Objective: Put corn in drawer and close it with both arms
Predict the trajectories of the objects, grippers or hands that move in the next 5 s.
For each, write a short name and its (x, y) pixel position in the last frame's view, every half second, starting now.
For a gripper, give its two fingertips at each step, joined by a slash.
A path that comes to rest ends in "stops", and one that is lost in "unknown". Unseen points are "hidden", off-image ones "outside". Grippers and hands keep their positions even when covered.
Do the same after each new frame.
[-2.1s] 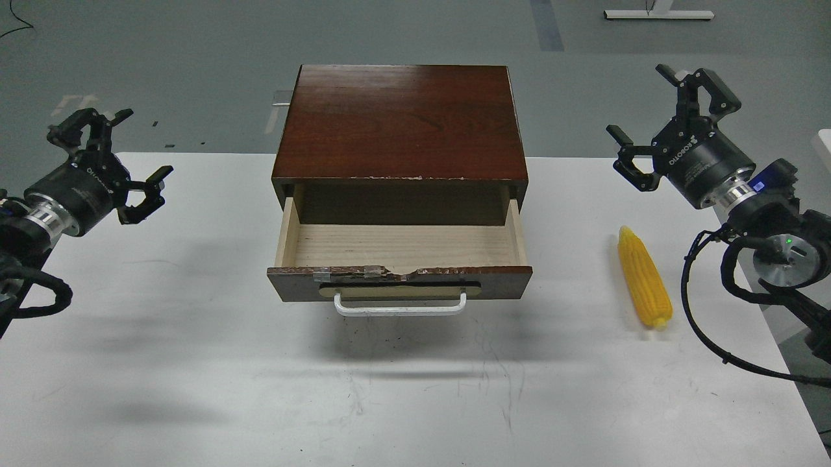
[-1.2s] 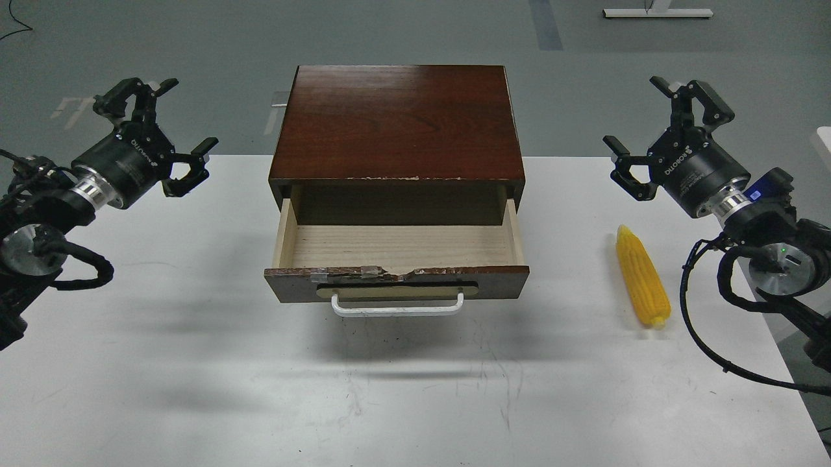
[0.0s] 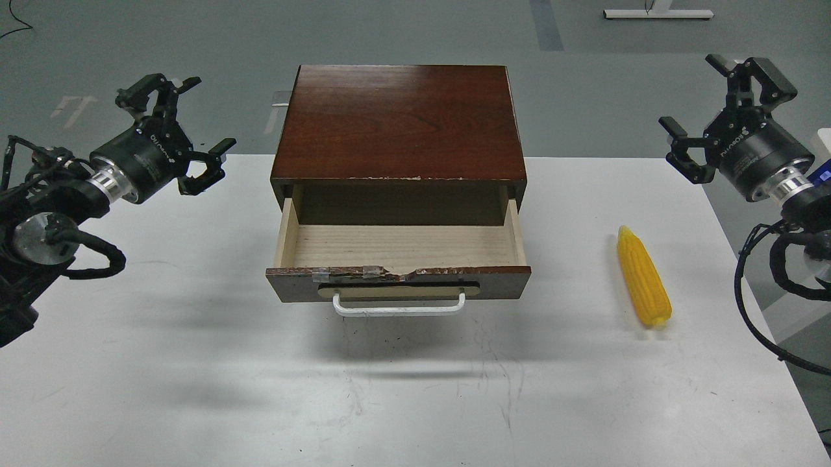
yellow corn cob: (644, 278) (644, 278) (642, 276) (640, 274) (573, 177) (496, 37) (398, 167) (377, 216) (381, 237) (376, 251) (374, 257)
robot's left gripper: (192, 70)/(228, 127) (197, 75)/(231, 131) (189, 78)/(223, 133) (175, 69)/(212, 124) (171, 71)/(209, 126) (166, 72)/(204, 126) (148, 71)/(187, 126) (140, 72)/(179, 127) (137, 74)/(175, 129) (142, 54)/(164, 108) (236, 5)/(208, 3)
robot's right gripper: (714, 55)/(666, 112) (661, 196)/(699, 200) (639, 270)/(680, 261) (609, 262)/(639, 255) (616, 257)/(616, 257) (494, 39)/(494, 39) (380, 242)/(376, 175) (382, 241)/(379, 174) outside outside/(644, 50) (722, 73)/(675, 123)

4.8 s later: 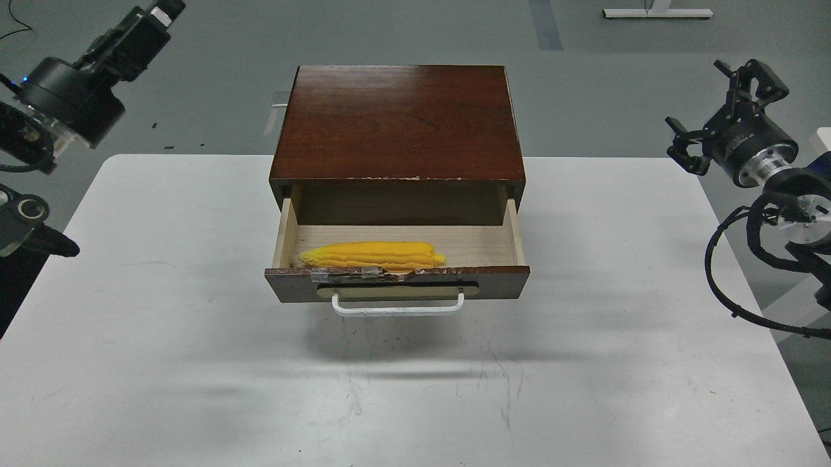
yellow corn cob: (374, 257) (374, 257) (374, 257) (374, 257) (374, 257) (374, 257) (373, 254) (376, 246) (379, 235) (373, 201) hidden
wooden drawer with white handle: (399, 246) (399, 246) (399, 246) (399, 246) (399, 246) (399, 246) (398, 243) (401, 236) (403, 227) (399, 213) (398, 203)
robot's left gripper: outside/(138, 3) (374, 182)/(370, 173) (404, 332)/(404, 332) (388, 346)/(388, 346) (368, 336)/(368, 336) (363, 330)/(363, 330) (363, 317)/(363, 317) (373, 309)/(373, 309) (377, 292)/(377, 292) (374, 273)/(374, 273) (371, 261)/(371, 261)
robot's right gripper: (721, 58)/(673, 110) (719, 101)/(674, 149) (760, 126)/(716, 172) (749, 131)/(707, 176) (752, 113)/(708, 160) (753, 117)/(709, 163) (753, 117)/(709, 163) (756, 117)/(712, 163) (756, 119)/(712, 166) (759, 122)/(716, 168) (755, 127)/(712, 172)

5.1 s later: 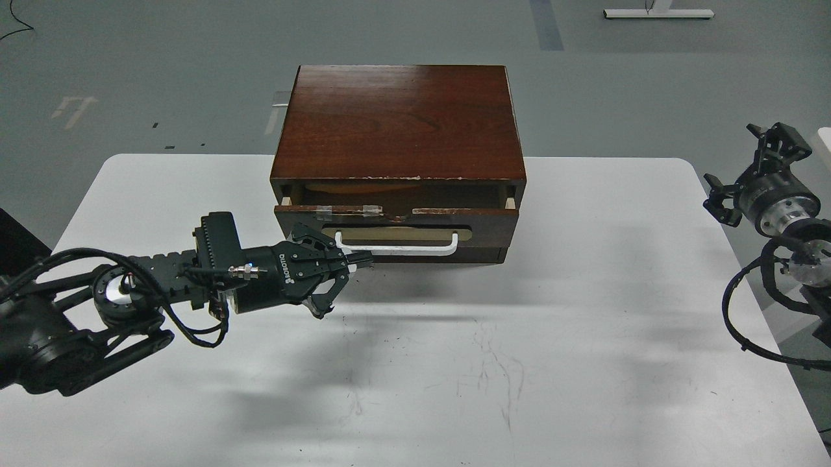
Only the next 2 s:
wooden drawer with white handle: (397, 201) (397, 187) stops
robot's left gripper: (373, 257)/(373, 257) (379, 233)/(379, 233) (392, 253)/(372, 205) (383, 139)/(353, 109) (135, 46)/(166, 104)
robot's right gripper: (754, 127)/(712, 172) (755, 127)/(712, 172) (755, 132)/(712, 177) (753, 130)/(711, 175) (679, 43)/(628, 94)

